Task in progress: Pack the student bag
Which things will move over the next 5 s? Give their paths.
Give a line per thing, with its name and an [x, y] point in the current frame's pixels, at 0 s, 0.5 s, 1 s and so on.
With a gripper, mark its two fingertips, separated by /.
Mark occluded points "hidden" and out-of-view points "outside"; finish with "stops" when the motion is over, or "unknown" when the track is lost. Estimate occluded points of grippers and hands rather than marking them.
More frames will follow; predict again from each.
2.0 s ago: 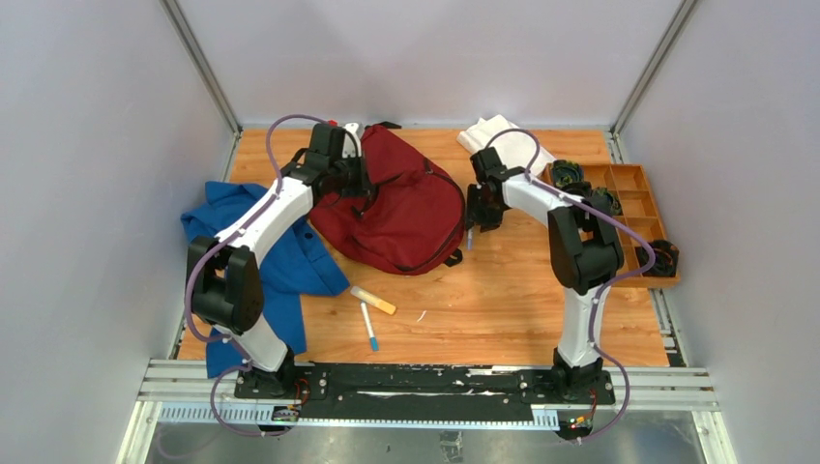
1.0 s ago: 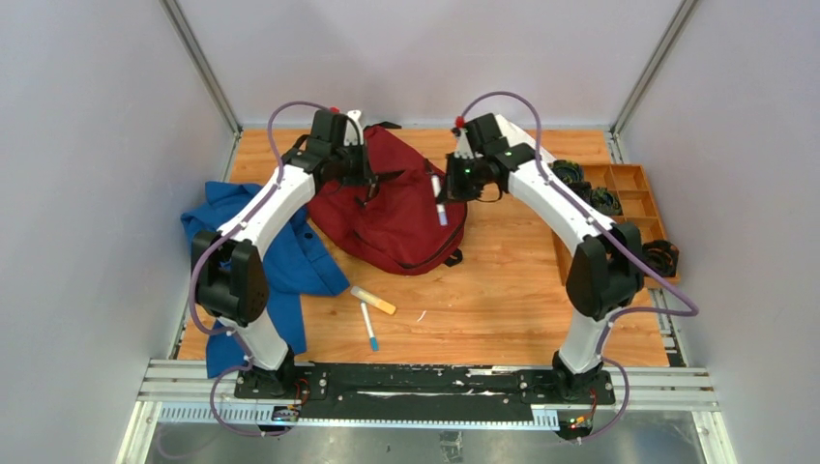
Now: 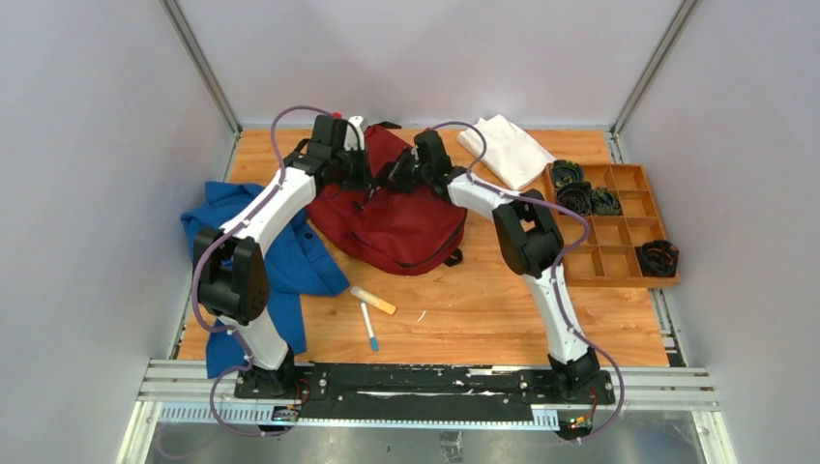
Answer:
yellow highlighter: [373, 300] [373, 300] [373, 300] [373, 300] [377, 298] [394, 288] [404, 249] [390, 221] [385, 198] [379, 190] hidden
robot's left gripper: [377, 184]/[377, 184] [376, 180]/[376, 180] [377, 185]/[377, 185] [374, 198]/[374, 198] [380, 199]/[380, 199] [381, 201]/[381, 201] [383, 202]/[383, 202] [379, 195]/[379, 195] [379, 192]/[379, 192] stops
robot's right gripper: [373, 178]/[373, 178] [368, 164]/[374, 172] [383, 180]/[392, 187] [384, 295]/[398, 282] [375, 317]/[388, 299] [406, 308]/[408, 306] [416, 254]/[419, 252] [392, 228]/[396, 227] [386, 203]/[389, 204] [365, 181]/[379, 191] [368, 180]/[368, 181]

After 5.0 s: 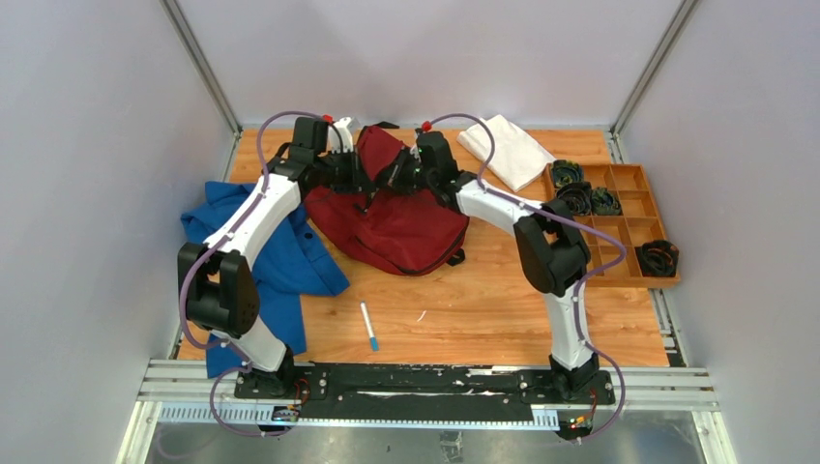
white marker with blue cap: [369, 327] [369, 327] [369, 327] hidden hidden [378, 322] [378, 322] hidden hidden [418, 279] [419, 279]
robot's right gripper: [370, 182]/[370, 182] [368, 199]/[372, 202] [384, 276]/[400, 270] [367, 343]/[380, 324] [373, 326]/[375, 324] [416, 299]/[416, 299] [393, 326]/[402, 314] [386, 334]/[393, 321] [400, 319]/[400, 319] [432, 260]/[432, 260] [426, 292]/[439, 281]

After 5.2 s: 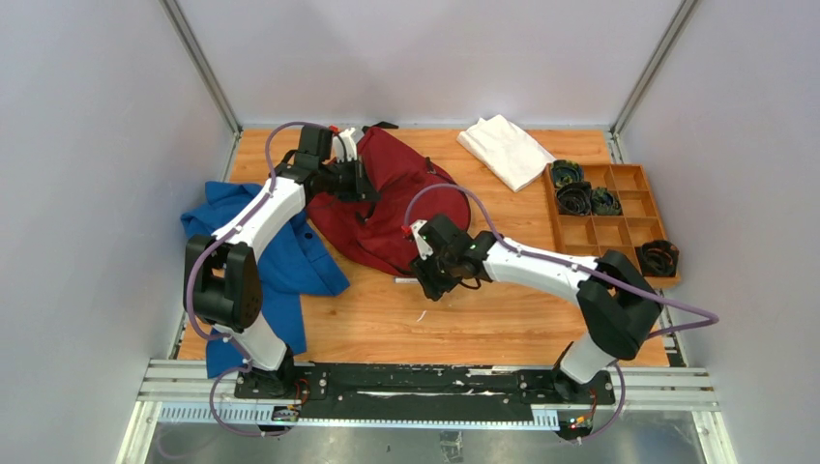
white marker with blue cap: [419, 279] [419, 279] [419, 279] [416, 286] [413, 289] [416, 279] [427, 256] [406, 215] [394, 204] hidden hidden
robot's right gripper: [426, 295]/[440, 283] [424, 283]/[439, 268] [424, 287]/[437, 274] [417, 304]/[427, 293] [419, 301]/[423, 297] [426, 309]/[426, 309] [436, 272]/[436, 272] [412, 227]/[412, 227] [397, 214]/[397, 214] [378, 175]/[382, 179] [395, 181]/[402, 185]

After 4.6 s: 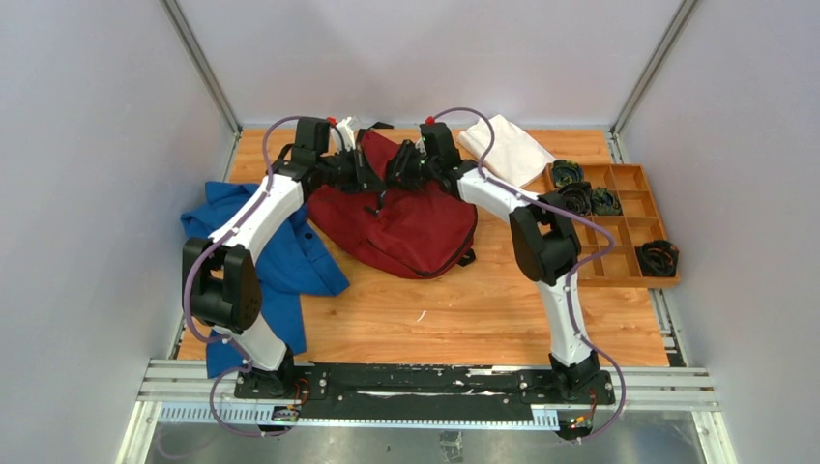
robot's left gripper: [388, 187]/[388, 187] [390, 187]/[390, 187] [376, 180]/[402, 180] [341, 228]/[359, 226] [320, 213]/[337, 208] [330, 198]/[350, 195] [340, 204]/[358, 199] [329, 208]/[346, 203] [318, 199]/[336, 194] [334, 232]/[349, 224] [336, 227]/[351, 218]
robot's right gripper: [376, 175]/[383, 180] [399, 181]/[406, 184] [427, 205]/[436, 208] [415, 185]/[423, 186] [366, 181]/[374, 181] [377, 183]/[387, 181] [392, 168]/[403, 167] [425, 190]/[435, 188] [394, 196]/[404, 190] [381, 210]/[387, 207] [377, 205]/[386, 199]

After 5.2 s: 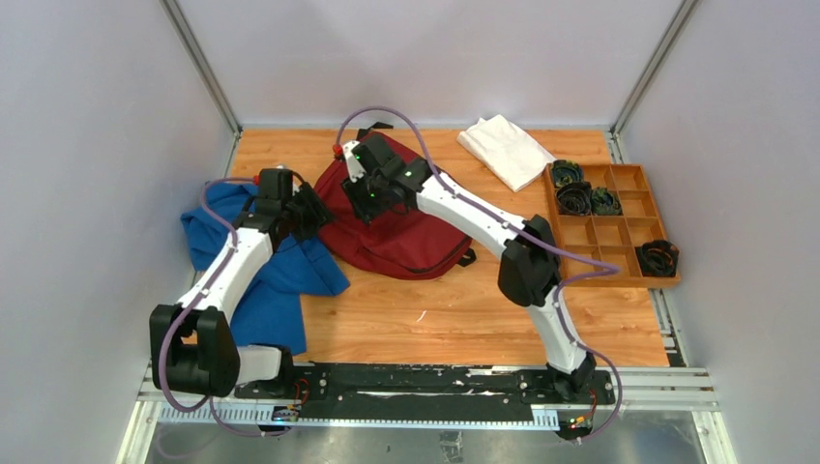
robot's left gripper: [320, 228]/[335, 217] [313, 234]/[328, 222] [319, 234]/[334, 222] [341, 236]/[355, 224] [343, 235]/[357, 223] [343, 235]/[357, 223] [344, 235]/[359, 223] [352, 234]/[366, 223] [354, 233]/[370, 218] [361, 226]/[371, 213] [368, 220]/[368, 220]
robot's right gripper: [356, 214]/[364, 207] [357, 226]/[366, 219] [369, 229]/[369, 228] [366, 222]/[367, 222] [361, 222]/[366, 219] [361, 225]/[367, 222] [366, 221]/[366, 221] [374, 217]/[374, 217] [378, 217]/[378, 217] stops

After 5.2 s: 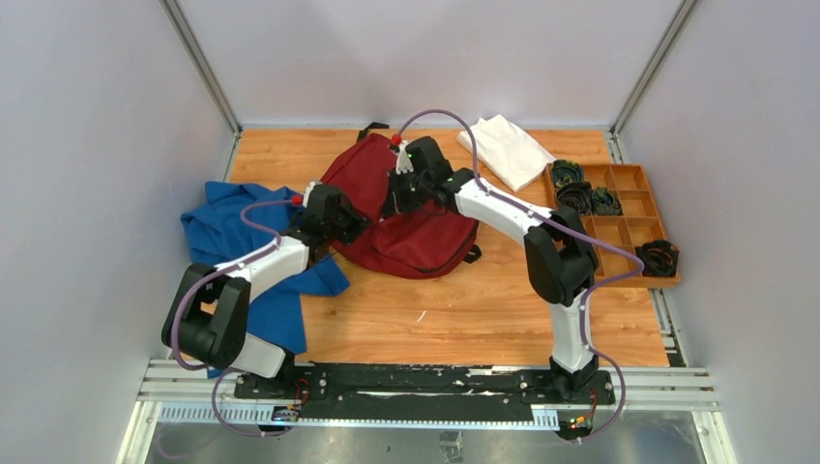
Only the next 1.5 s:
robot's left gripper: [370, 220]/[370, 220] [364, 223]/[364, 223] [361, 229]/[361, 229] [354, 217]/[372, 208]
robot's right gripper: [383, 208]/[383, 208] [400, 185]/[400, 185] [420, 163]/[420, 163] [441, 167]/[441, 167]

